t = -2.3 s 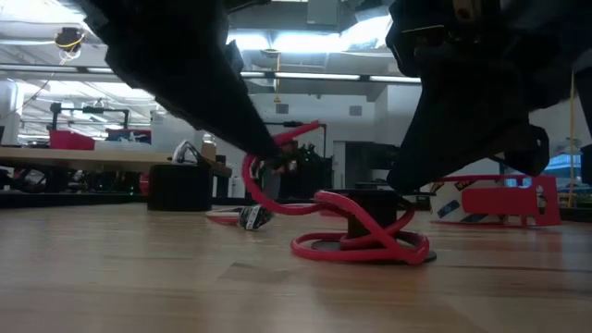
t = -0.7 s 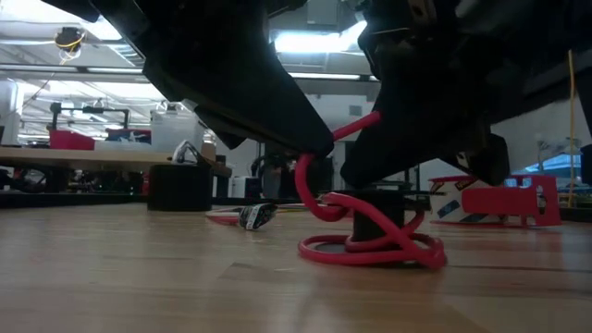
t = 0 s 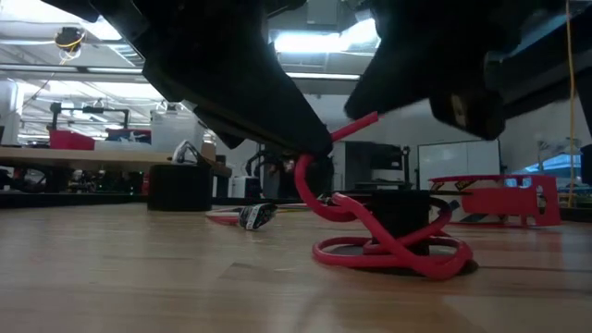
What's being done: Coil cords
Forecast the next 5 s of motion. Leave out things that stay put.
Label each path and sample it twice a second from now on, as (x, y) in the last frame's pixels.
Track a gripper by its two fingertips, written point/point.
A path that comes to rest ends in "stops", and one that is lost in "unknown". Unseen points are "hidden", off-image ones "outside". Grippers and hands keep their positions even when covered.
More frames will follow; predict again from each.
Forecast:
black spool: (401, 229) (401, 229) (401, 229) (403, 230) (426, 233) (456, 237) (461, 242) (461, 243) (458, 245) (455, 246) (453, 247)
red cord: (382, 227) (381, 227) (381, 228) (384, 228) (410, 233) (442, 235) (447, 242) (448, 245) (445, 247) (440, 249) (438, 250)
robot's left gripper: (326, 151)/(326, 151) (324, 153)/(324, 153) (322, 155)/(322, 155) (323, 154)/(323, 154) (330, 140)/(330, 139) (343, 121)/(343, 120) (341, 124)/(341, 124) (341, 125)/(341, 124) (333, 135)/(333, 135) (327, 136)/(327, 136) (331, 142)/(331, 142)
robot's right gripper: (350, 125)/(350, 126) (350, 42)/(350, 43) outside/(356, 41) (380, 54)/(407, 100) (381, 98)/(402, 130) (361, 95)/(384, 131) (361, 102)/(378, 131) (369, 114)/(371, 117) stops

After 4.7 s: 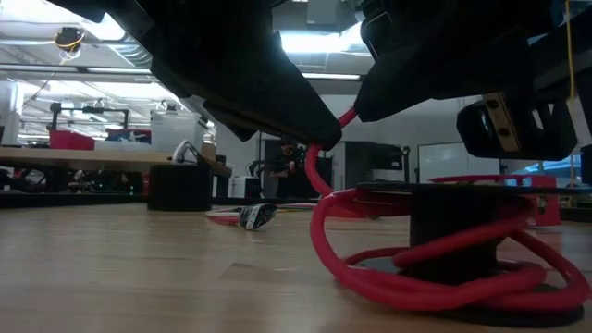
black spool: (453, 247) (453, 247) (451, 249) (451, 249) (452, 249) (465, 251) (493, 257) (493, 257) (480, 248) (461, 235) (457, 235)
red cord: (438, 250) (438, 250) (436, 251) (436, 251) (436, 250) (444, 253) (458, 259) (458, 259) (444, 250) (425, 238) (422, 237)
robot's left gripper: (330, 142)/(330, 142) (331, 142)/(331, 142) (328, 147)/(328, 147) (330, 145)/(330, 144) (329, 144)/(329, 144) (296, 202)/(291, 202) (290, 212)/(281, 213) (292, 209)/(284, 209) (320, 196)/(317, 201) (312, 204)/(289, 202) (346, 145)/(315, 132)
robot's right gripper: (371, 118)/(371, 118) (371, 117)/(371, 117) (371, 116)/(371, 116) (371, 116)/(371, 116) (371, 115)/(371, 115) (370, 108)/(370, 108) (370, 110)/(370, 110) (370, 110)/(370, 110) (363, 100)/(363, 100) (354, 73)/(354, 73) (355, 71)/(355, 71)

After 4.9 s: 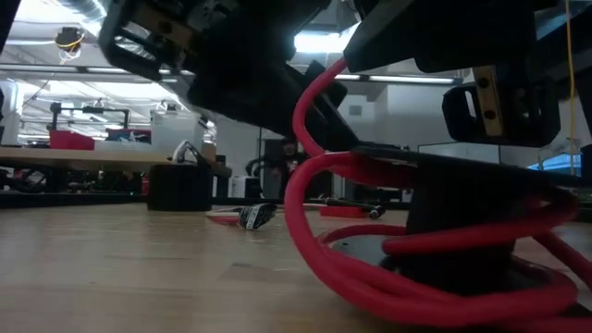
black spool: (462, 236) (433, 231) (433, 231) (440, 229) (446, 228) (452, 225) (453, 225) (443, 239) (434, 248) (428, 250) (437, 246)
red cord: (426, 239) (403, 231) (403, 231) (406, 232) (408, 233) (410, 233) (411, 236) (409, 246) (407, 253) (406, 253) (405, 245)
robot's left gripper: (353, 150)/(327, 140) (267, 187)/(224, 166) (246, 195)/(196, 173) (302, 160)/(264, 133) (280, 141)/(229, 101) (335, 74)/(288, 23) (321, 63)/(318, 60) (315, 102)/(314, 101) (308, 114)/(307, 113) (319, 120)/(318, 119) (350, 114)/(349, 113)
robot's right gripper: (356, 71)/(356, 71) (342, 45)/(342, 45) (342, 45)/(342, 45) (342, 44)/(344, 49) (349, 57)/(349, 60) (348, 56)/(349, 58) (348, 54)/(350, 59) (343, 4)/(345, 9) (438, 7)/(440, 13) (457, 125)/(460, 130) (407, 187)/(410, 190)

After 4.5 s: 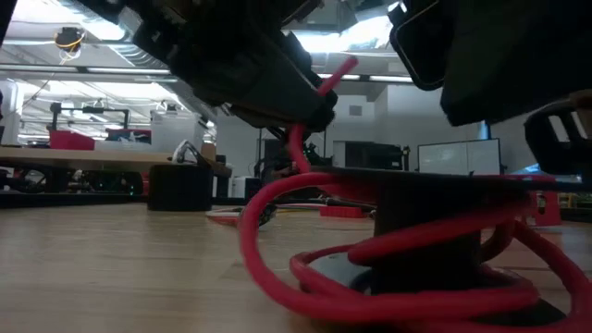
black spool: (428, 250) (437, 246) (445, 243) (447, 238) (440, 232) (432, 227) (431, 219) (470, 237) (479, 242) stops
red cord: (406, 253) (405, 245) (404, 238) (403, 234) (403, 237) (403, 240) (393, 229) (434, 246) (445, 251) stops
robot's left gripper: (319, 120)/(318, 119) (350, 114)/(349, 113) (305, 159)/(304, 158) (275, 139)/(272, 138) (312, 162)/(297, 153) (348, 174)/(334, 167) (349, 184)/(337, 179) (352, 182)/(341, 177) (345, 193)/(334, 189) (343, 212)/(336, 208) (279, 106)/(269, 99)
robot's right gripper: (457, 125)/(460, 130) (407, 187)/(410, 190) (426, 206)/(429, 208) (413, 203)/(416, 205) (387, 201)/(389, 203) (373, 218)/(376, 220) (348, 217)/(350, 219) (345, 204)/(347, 206) (347, 198)/(349, 201) (372, 160)/(374, 162) (504, 73)/(505, 76)

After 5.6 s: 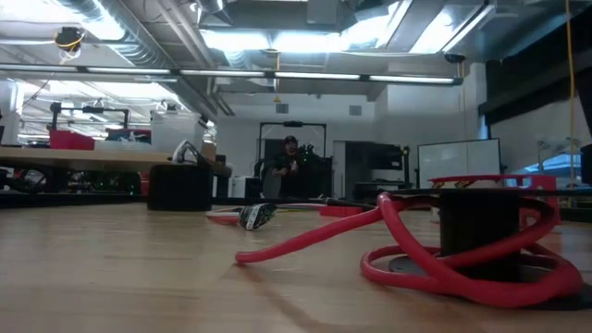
robot's left gripper: outside outside outside outside (114, 11)/(105, 6) (143, 45)/(138, 41) (151, 66)/(147, 63) (151, 72)/(147, 69) (151, 72)/(147, 69) (156, 75)/(153, 72) (166, 90)/(166, 88)
robot's right gripper: outside outside outside outside outside outside outside outside (493, 12)/(491, 13) (483, 51)/(482, 52) (463, 77)/(463, 78)

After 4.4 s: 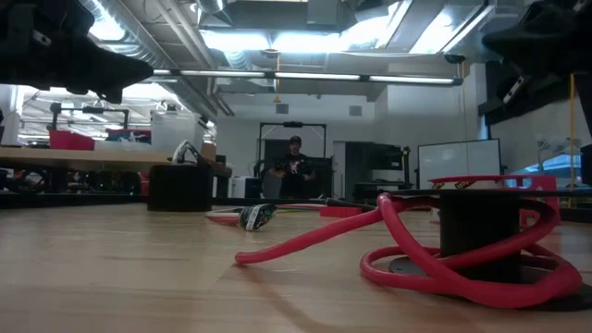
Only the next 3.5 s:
robot's left gripper: (153, 74)/(149, 71) (166, 86)/(165, 84) stops
robot's right gripper: (485, 42)/(484, 44) (465, 71)/(464, 72) (469, 110)/(469, 111) (471, 117)/(470, 118) stops

